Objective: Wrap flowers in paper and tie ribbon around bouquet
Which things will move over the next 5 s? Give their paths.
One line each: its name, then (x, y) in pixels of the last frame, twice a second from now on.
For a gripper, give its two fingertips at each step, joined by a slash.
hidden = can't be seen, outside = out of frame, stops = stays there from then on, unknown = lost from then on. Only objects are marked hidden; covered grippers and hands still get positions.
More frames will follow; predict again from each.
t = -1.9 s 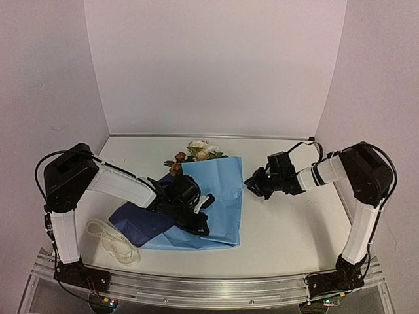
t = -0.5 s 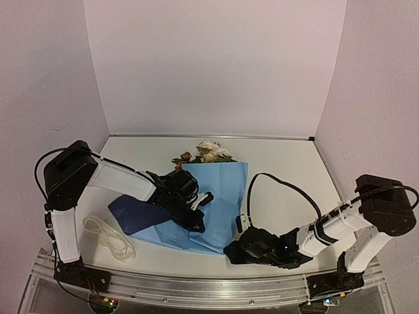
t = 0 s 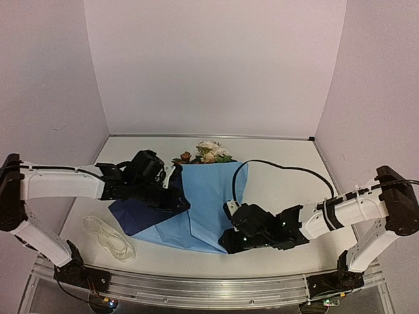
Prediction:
blue wrapping paper: (189, 208) (190, 207) (190, 207) (190, 206) (190, 204) (194, 201) (202, 199) (205, 199) (205, 199) (209, 199) (210, 199)
left gripper: (187, 210)/(190, 206) (140, 239)/(149, 232) (143, 237)/(150, 232) (143, 235)/(147, 231) (145, 228)/(147, 225) (149, 220)/(151, 217) (159, 215)/(161, 212) (167, 211)/(169, 208) (170, 211)/(171, 208) (178, 212)/(179, 209) (192, 215)/(194, 212)
right gripper: (219, 241)/(224, 249) (210, 246)/(213, 249) (208, 245)/(212, 248) (200, 237)/(204, 241) (195, 238)/(199, 241) (192, 243)/(196, 247) (190, 245)/(194, 249) (190, 247)/(194, 251) (211, 245)/(215, 248) (235, 237)/(238, 240) (235, 220)/(238, 223)

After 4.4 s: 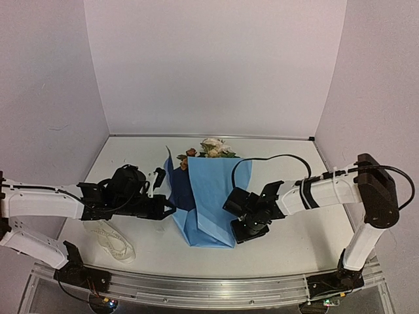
left gripper: (175, 211)/(176, 209) (189, 215)/(191, 212) (203, 218)/(205, 215) (217, 222)/(220, 218) (219, 221)/(222, 218) (214, 225)/(217, 222) (209, 230)/(211, 227) (205, 232)/(207, 229) (202, 233)/(204, 231) (199, 236)/(202, 234) (200, 242)/(202, 239)
right gripper: (235, 240)/(238, 243) (235, 224)/(238, 227) (235, 207)/(238, 210) (236, 191)/(238, 193) (232, 182)/(240, 189) (235, 185)/(241, 191) (239, 190)/(242, 193) (230, 196)/(234, 199) (221, 201)/(225, 205) (212, 207)/(217, 210) (214, 216)/(218, 219)

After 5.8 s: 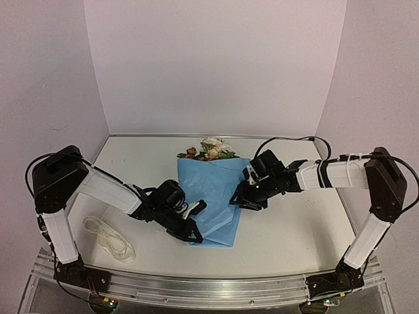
left gripper: (201, 242)/(203, 239) (201, 242)/(203, 239) (203, 240)/(205, 238) (203, 239)/(205, 236) (204, 238)/(206, 235) (205, 236)/(207, 233) (206, 234)/(208, 231) (206, 230)/(209, 227) (201, 209)/(205, 205) (196, 189)/(201, 184) (184, 170)/(189, 165)
right gripper: (229, 203)/(239, 207) (228, 204)/(235, 207) (239, 210)/(242, 213) (241, 215)/(244, 217) (236, 210)/(239, 212) (229, 213)/(232, 216) (221, 221)/(224, 224) (213, 228)/(217, 232) stops

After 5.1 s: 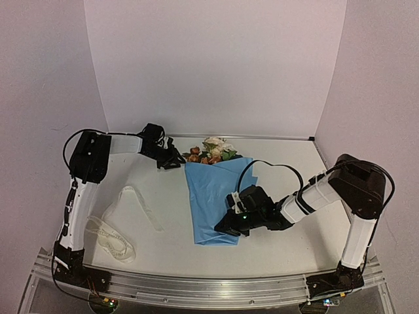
left gripper: (181, 166)/(186, 162) (194, 178)/(200, 173) (201, 212)/(207, 207) (197, 207)/(203, 202) (194, 192)/(199, 187) (187, 172)/(192, 166) (174, 168)/(181, 162) (197, 211)/(201, 207) (196, 231)/(201, 227) (187, 220)/(195, 215) (178, 210)/(189, 203)
right gripper: (214, 228)/(217, 232) (215, 228)/(217, 232) (215, 228)/(217, 232) (215, 228)/(217, 232) (214, 228)/(217, 231) (213, 228)/(217, 231) (213, 228)/(217, 231) (213, 227)/(216, 231) (216, 224)/(219, 228) (222, 220)/(225, 224) (229, 215)/(231, 219)

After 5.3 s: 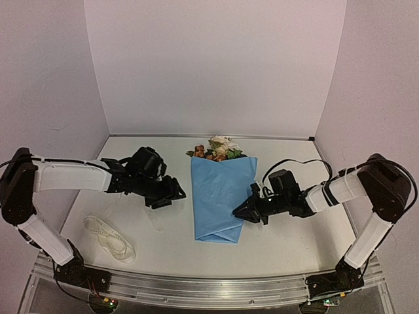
cream printed ribbon: (116, 231) (116, 231) (116, 231) (124, 226) (138, 221) (148, 220) (150, 221) (157, 221) (168, 224) (179, 226) (189, 226)
left gripper: (173, 203)/(186, 196) (122, 200)/(145, 185) (125, 197)/(144, 184) (152, 191)/(161, 184) (178, 187)/(181, 183) (192, 189)/(195, 186) (193, 187)/(195, 183) (186, 190)/(197, 178) (183, 201)/(191, 193) (180, 211)/(186, 207) (170, 213)/(175, 210)
right gripper: (232, 212)/(235, 217) (234, 210)/(240, 215) (246, 210)/(249, 214) (236, 214)/(244, 221) (214, 216)/(228, 226) (188, 199)/(207, 215) (185, 193)/(196, 204) (205, 194)/(208, 198) (226, 204)/(229, 208) (247, 214)/(250, 218) (269, 216)/(273, 220)

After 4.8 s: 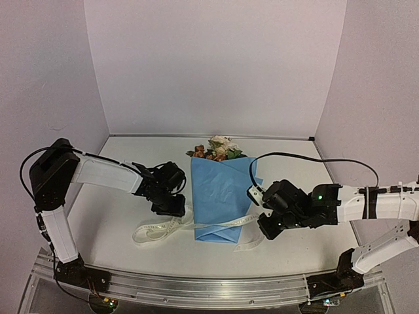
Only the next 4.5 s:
cream printed ribbon: (185, 227) (192, 224) (199, 222) (206, 219) (206, 234) (206, 234) (206, 234) (211, 238) (219, 243) (223, 245)
left gripper: (178, 217)/(183, 215) (160, 209)/(165, 205) (143, 201)/(148, 195) (125, 194)/(130, 184) (117, 203)/(130, 195) (106, 213)/(129, 203) (110, 212)/(119, 208) (83, 204)/(89, 201) (78, 223)/(85, 217) (78, 233)/(99, 211)
right gripper: (258, 219)/(261, 223) (283, 212)/(286, 216) (307, 205)/(310, 209) (332, 198)/(335, 201) (336, 202)/(338, 205) (336, 202)/(338, 205) (337, 205)/(340, 208) (341, 197)/(343, 201) (343, 210)/(348, 216) (344, 223)/(356, 222)

